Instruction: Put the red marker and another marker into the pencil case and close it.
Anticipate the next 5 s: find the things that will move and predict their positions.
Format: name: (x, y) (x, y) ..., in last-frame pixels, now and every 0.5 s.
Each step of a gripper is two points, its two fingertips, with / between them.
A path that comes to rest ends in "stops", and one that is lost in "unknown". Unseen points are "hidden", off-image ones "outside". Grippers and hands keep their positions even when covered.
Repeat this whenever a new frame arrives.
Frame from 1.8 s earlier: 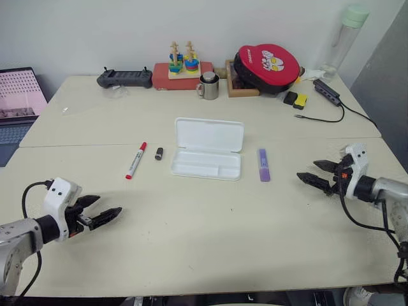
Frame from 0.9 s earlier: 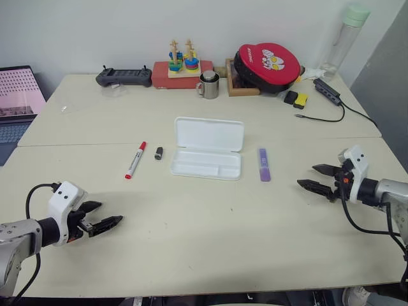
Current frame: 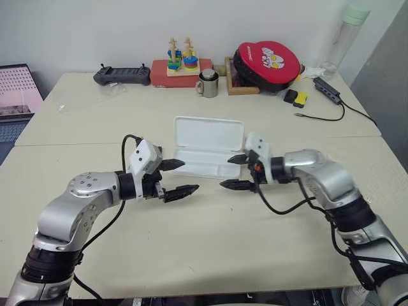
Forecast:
white plastic pencil case: (207, 149) (205, 149) (204, 160) (201, 173) (199, 177) stops
red and white marker: hidden (131, 161) hidden (131, 161) (131, 161) (131, 161) (127, 159) (163, 167) (195, 175) (203, 181) (203, 183)
left gripper: (185, 163)/(199, 186) (188, 160)/(202, 182) (179, 162)/(194, 183) (156, 163)/(173, 181) (102, 161)/(127, 166) (121, 166)/(142, 170) (124, 166)/(129, 168) (156, 169)/(160, 174) (186, 173)/(188, 181) (196, 174)/(199, 184) (208, 157)/(216, 177)
right gripper: (227, 161)/(219, 184) (221, 172)/(218, 183) (219, 187)/(219, 192) (218, 200)/(219, 207) (201, 167)/(199, 191) (187, 126)/(177, 158) (191, 126)/(181, 157) (216, 129)/(206, 159) (238, 135)/(228, 162) (245, 148)/(234, 173) (255, 158)/(239, 172)

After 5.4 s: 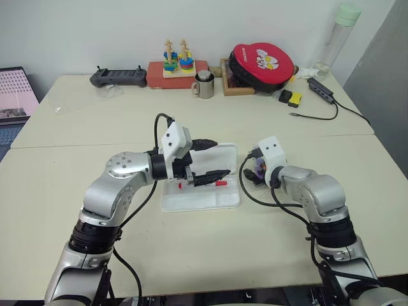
purple highlighter marker: (259, 163) (254, 140) (225, 139) (187, 193) (186, 200) stops
small black eraser: hidden hidden hidden (154, 154) (154, 154) (154, 154) (154, 154) (154, 154) (150, 140) (164, 110) (204, 163)
left gripper: (218, 143)/(230, 171) (205, 142)/(218, 169) (166, 161)/(180, 186) (138, 189)/(153, 213) (126, 176)/(145, 194) (110, 158)/(135, 164) (135, 156)/(153, 163) (148, 150)/(159, 157) (148, 136)/(154, 140) (164, 105)/(169, 109) (204, 159)/(209, 163)
right gripper: (262, 165)/(244, 171) (258, 144)/(250, 148) (232, 142)/(226, 150) (192, 186)/(190, 200) (183, 175)/(180, 197) (176, 137)/(166, 169) (182, 127)/(168, 156) (186, 122)/(171, 149) (196, 117)/(181, 144) (218, 125)/(207, 153) (235, 146)/(226, 175)

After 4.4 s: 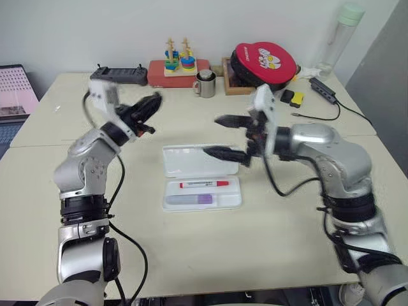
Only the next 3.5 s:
white plastic pencil case: (199, 177) (199, 177) (199, 177) (199, 177) (198, 178) (196, 182) (196, 194) (199, 194)
small black eraser: (156, 99) (196, 153) (228, 196) (228, 198) (228, 198) (226, 198) hidden hidden
left gripper: (156, 94)/(161, 98) (196, 148)/(201, 152) (229, 188)/(234, 197) (214, 173)/(223, 195) (156, 146)/(175, 163) (149, 151)/(168, 169) (152, 166)/(169, 184) (142, 163)/(163, 175)
right gripper: (214, 120)/(203, 149) (232, 142)/(222, 171) (245, 159)/(236, 188) (238, 148)/(230, 173) (218, 116)/(213, 123) (208, 149)/(206, 153) (210, 184)/(208, 189) (221, 168)/(219, 174)

